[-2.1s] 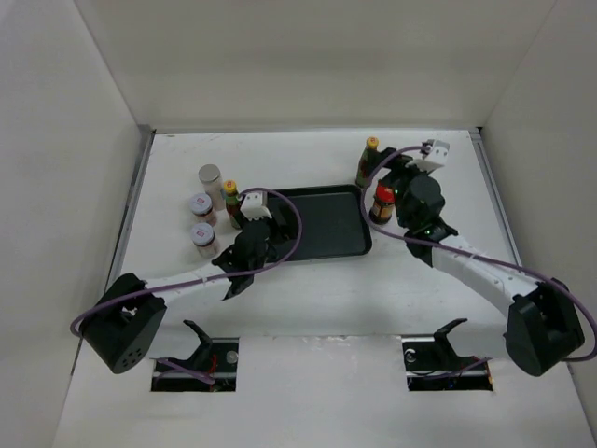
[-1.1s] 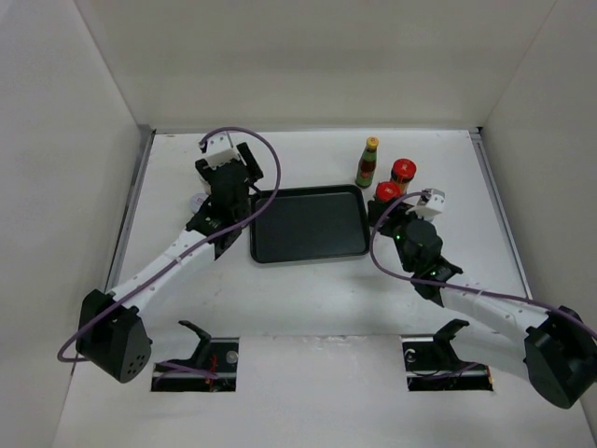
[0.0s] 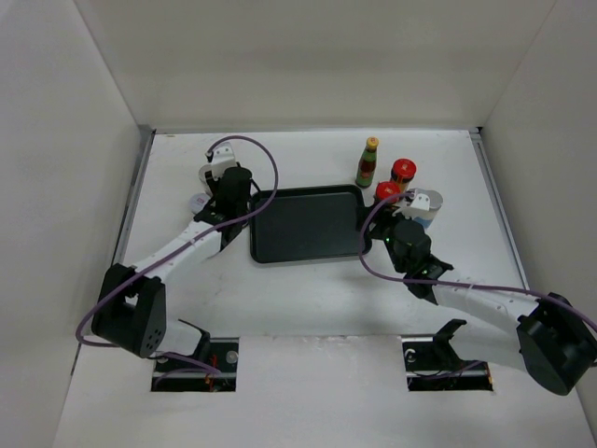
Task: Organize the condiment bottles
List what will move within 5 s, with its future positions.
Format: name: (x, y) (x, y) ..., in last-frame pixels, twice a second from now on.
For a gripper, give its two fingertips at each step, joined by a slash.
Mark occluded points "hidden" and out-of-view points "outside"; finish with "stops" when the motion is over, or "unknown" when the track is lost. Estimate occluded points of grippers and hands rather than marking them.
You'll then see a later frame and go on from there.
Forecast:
tall white shaker with blue label: (213, 187) (213, 187) (213, 187) (213, 187) (213, 187) hidden hidden hidden hidden (268, 157) hidden
robot's left gripper: (223, 186)/(235, 182) (227, 183)/(240, 180) (250, 168)/(263, 166) (254, 170)/(266, 168) (241, 171)/(272, 166) (194, 173)/(223, 158) (198, 177)/(222, 166) (196, 178)/(216, 169) (193, 160)/(217, 149) (279, 161)/(304, 160) (283, 184)/(305, 185)

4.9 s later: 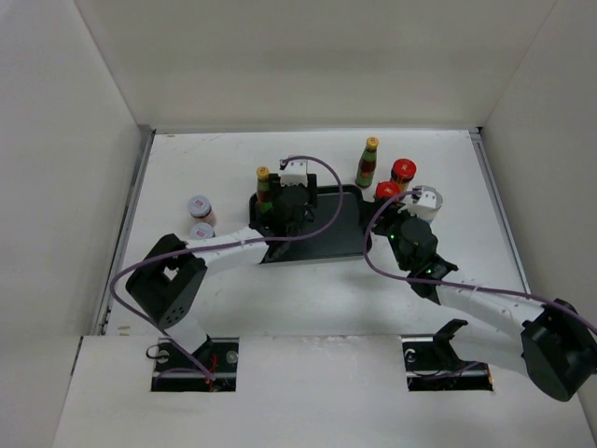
small white-lidded jar: (205, 240) (205, 240) (205, 240) hidden hidden hidden hidden (270, 223) stops
robot's left gripper: (285, 182)/(308, 183) (276, 181)/(307, 180) (244, 178)/(272, 172) (188, 230)/(217, 213) (187, 242)/(213, 227) (189, 238)/(209, 225) (209, 215)/(232, 206) (255, 211)/(278, 207) (256, 209)/(282, 204) (218, 199)/(247, 186) (187, 215)/(214, 197)

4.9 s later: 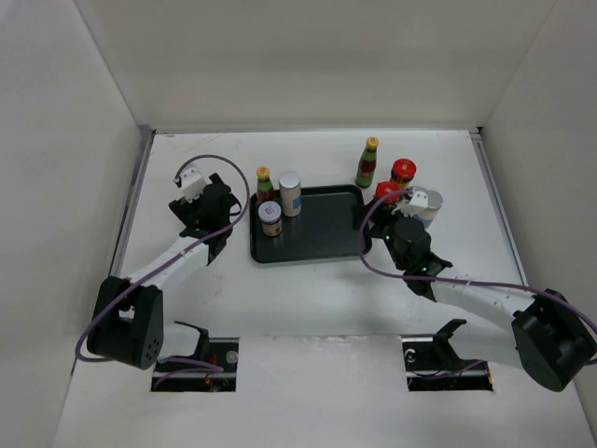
small white-lidded jar: hidden hidden hidden (254, 237) hidden hidden hidden (270, 242) stops
robot's left gripper: (190, 210)/(218, 192) (185, 211)/(210, 193) (194, 214)/(212, 201) (222, 215)/(245, 207) (253, 233)/(276, 230) (259, 231)/(281, 227) (255, 229)/(288, 224) (228, 208)/(236, 205) (212, 224)/(220, 218) (216, 225)/(224, 218) (217, 225)/(226, 218)
robot's right gripper: (353, 205)/(378, 210) (353, 206)/(378, 211) (352, 207)/(377, 211) (352, 206)/(377, 211) (352, 206)/(378, 210) (352, 206)/(377, 210) (351, 205)/(378, 209) (350, 178)/(354, 178) (361, 152)/(386, 157) (362, 147)/(380, 149) (367, 140)/(379, 141)

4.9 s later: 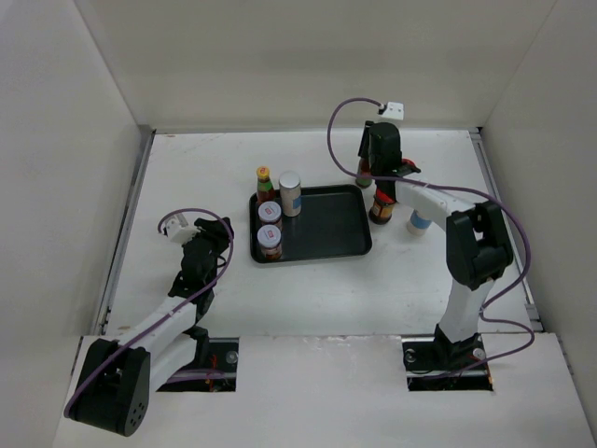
green-label sauce bottle with yellow cap: (368, 162) (348, 180) (329, 193) (318, 191) stops
red-lidded sauce jar: (383, 203) (383, 203) (383, 203) (383, 203) hidden (383, 203) (382, 201) (381, 200) (366, 199) (348, 197) (346, 195)
robot's right gripper: (367, 140)/(379, 141) (360, 136)/(373, 137) (325, 170)/(337, 169) (305, 168)/(324, 165) (332, 170)/(338, 169) (373, 191)/(404, 197) (369, 192)/(400, 197) (372, 191)/(396, 195) (369, 185)/(394, 188) (338, 189)/(361, 189) (348, 160)/(375, 163)

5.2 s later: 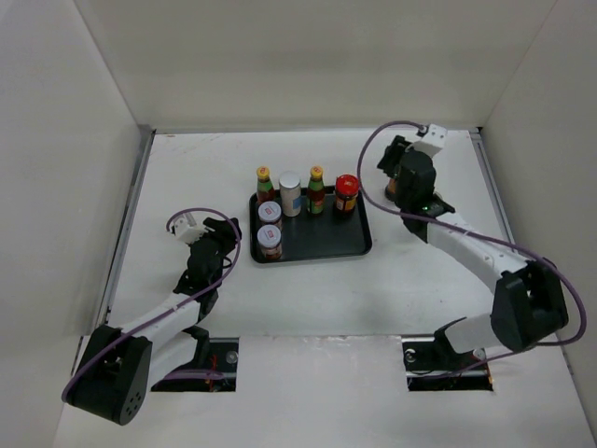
red-lidded sauce jar: (399, 180) (399, 180) (399, 180) (398, 180) (381, 184) (342, 214) (309, 217) (304, 214) stops
tall white shaker with blue label: hidden (424, 212) (424, 212) (424, 212) (424, 212) (424, 212) (424, 212) (424, 212) (424, 212) hidden (368, 208)
robot's right gripper: (387, 148)/(405, 153) (392, 159)/(422, 167) (391, 169)/(414, 174) (391, 170)/(414, 175) (376, 175)/(400, 178) (331, 214)/(355, 209) (292, 210)/(316, 202) (334, 176)/(348, 175) (426, 181)/(457, 196) (420, 199)/(440, 207) (369, 196)/(392, 198)

